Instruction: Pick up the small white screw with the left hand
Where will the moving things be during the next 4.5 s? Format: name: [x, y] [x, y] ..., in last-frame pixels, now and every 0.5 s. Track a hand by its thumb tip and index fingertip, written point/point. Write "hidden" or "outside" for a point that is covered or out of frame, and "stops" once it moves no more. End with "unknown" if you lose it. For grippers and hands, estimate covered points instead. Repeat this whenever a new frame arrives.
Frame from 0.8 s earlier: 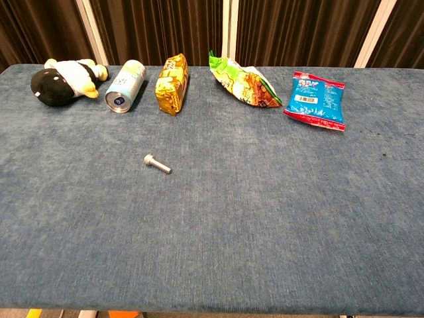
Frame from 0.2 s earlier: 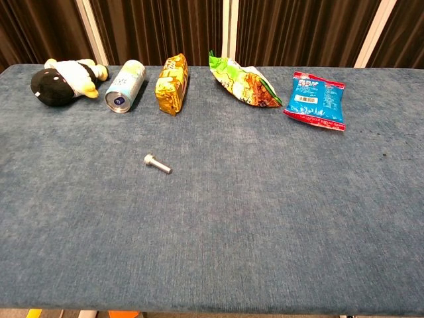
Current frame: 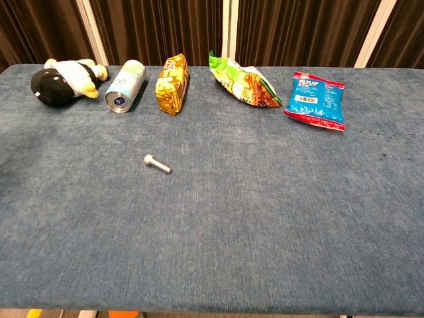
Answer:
small silver-white screw: [157, 164] [157, 164] [157, 164] [157, 164] [157, 164] [158, 163] [160, 162] [174, 158] [170, 156] [166, 154]
left robot hand: outside [53, 121]/[83, 86] [135, 151]/[158, 128] [151, 170]/[168, 152] [158, 175]/[166, 163] [165, 173]/[167, 165] [168, 172]/[170, 164] [176, 161]/[177, 155] [170, 155]/[173, 149] [166, 151]/[170, 145]

